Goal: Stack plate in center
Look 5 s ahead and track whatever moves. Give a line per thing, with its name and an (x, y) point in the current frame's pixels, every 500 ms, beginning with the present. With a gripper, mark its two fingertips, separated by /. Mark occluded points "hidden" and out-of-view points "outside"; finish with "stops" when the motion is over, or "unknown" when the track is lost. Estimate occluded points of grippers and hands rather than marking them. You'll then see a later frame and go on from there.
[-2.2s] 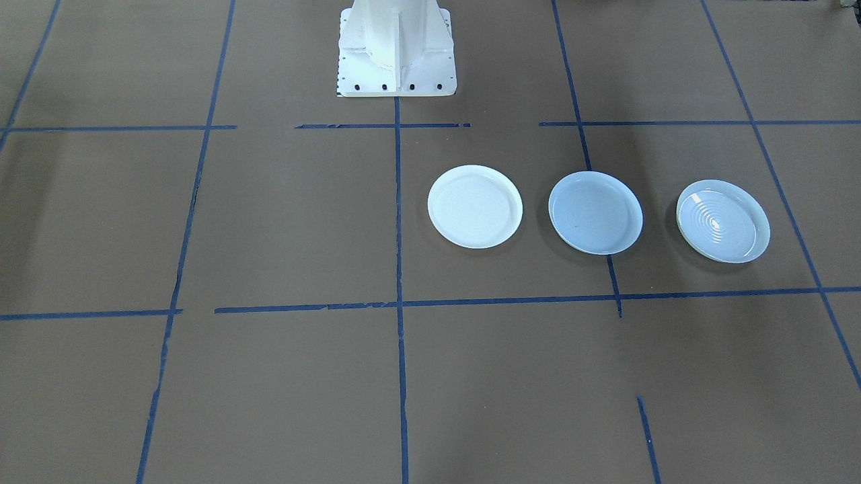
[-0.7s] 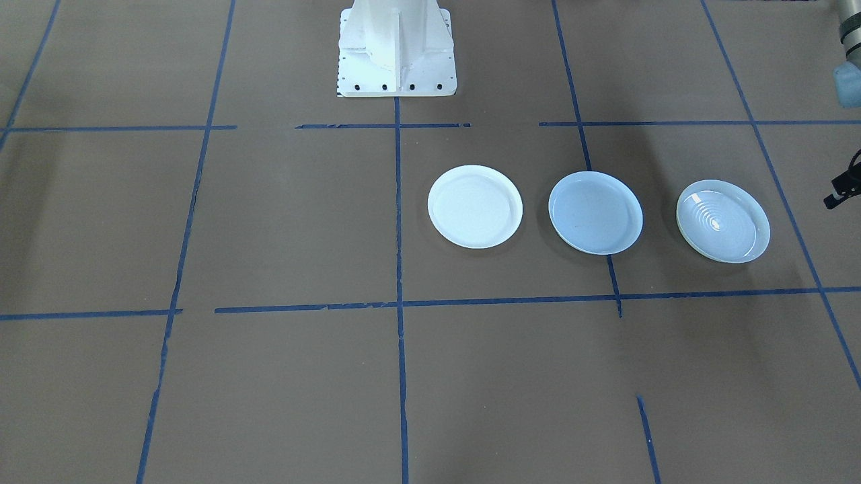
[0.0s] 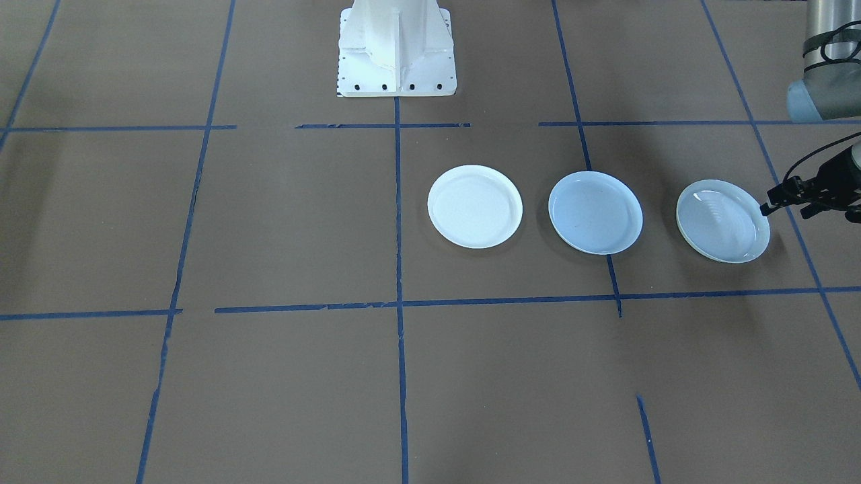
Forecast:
light blue plate: (722, 221) (722, 221) (722, 221) (715, 211) (700, 204) (668, 207) (636, 211) (613, 212) (597, 211) stops
black gripper: (761, 207)/(766, 215) (754, 208)/(757, 216) (746, 210)/(749, 218) (745, 203)/(747, 211) (737, 198)/(739, 204) (705, 198)/(708, 205) (674, 199)/(676, 205) (646, 199)/(649, 206) (622, 198)/(626, 206) (567, 199)/(571, 207) (512, 200)/(516, 208)

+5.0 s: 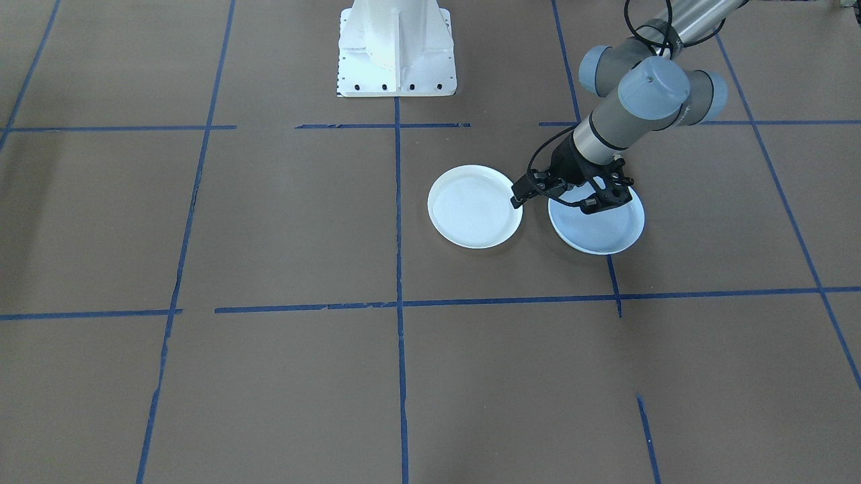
white plate: (475, 206) (475, 206) (475, 206) (493, 203) (525, 199) (557, 194) (582, 193) (603, 195) (605, 199) (601, 204) (597, 210)
black gripper: (513, 200)/(517, 208) (509, 196)/(513, 204) (506, 193)/(509, 199) (525, 189)/(528, 196) (562, 186)/(565, 193) (598, 183)/(601, 189) (624, 183)/(627, 190) (644, 186)/(647, 193) outside outside outside

